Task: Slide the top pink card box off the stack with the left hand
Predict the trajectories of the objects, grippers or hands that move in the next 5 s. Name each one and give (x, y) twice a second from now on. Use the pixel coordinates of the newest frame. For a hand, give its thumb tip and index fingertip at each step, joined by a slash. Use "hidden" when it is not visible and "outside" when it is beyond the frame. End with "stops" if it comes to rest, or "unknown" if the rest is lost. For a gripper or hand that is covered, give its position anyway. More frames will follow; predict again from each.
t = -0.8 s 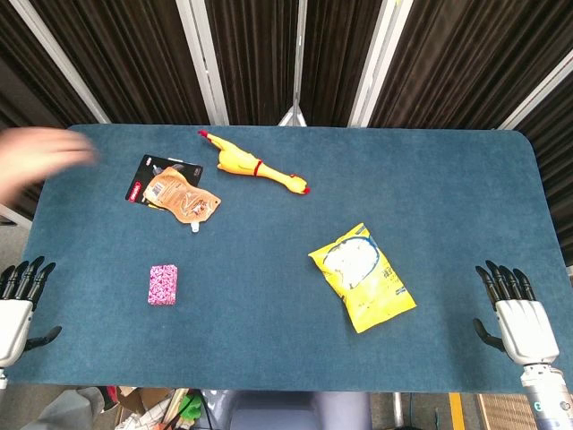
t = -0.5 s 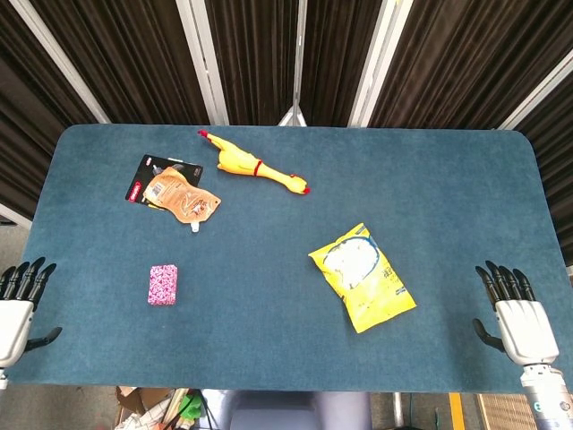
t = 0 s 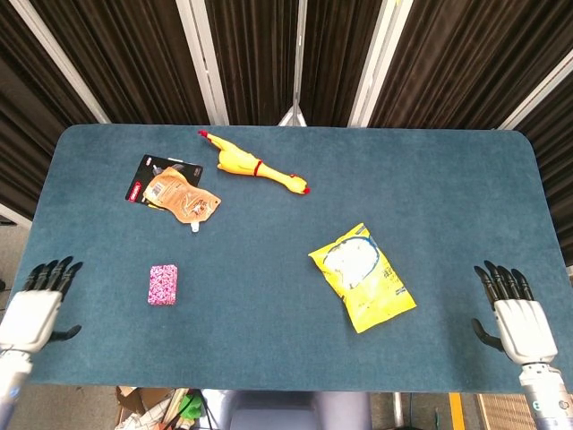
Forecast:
pink patterned card pack: (163, 284) (163, 284) (163, 284) (164, 283) (175, 282) (201, 286) (208, 288) (209, 289) (213, 287) (221, 288) (244, 293)
pink patterned card pack: (163, 285) (163, 285) (163, 285) (164, 284) (175, 283) (201, 286) (208, 288) stops
left robot hand: (81, 326)/(82, 262) (128, 313)/(135, 257) (153, 307)/(162, 256) (158, 305)/(167, 258) (168, 304)/(179, 258) (194, 307)/(206, 261) (201, 310)/(213, 262) (203, 311)/(215, 262) (206, 309)/(218, 264) (213, 309)/(227, 264) (235, 314)/(251, 266)

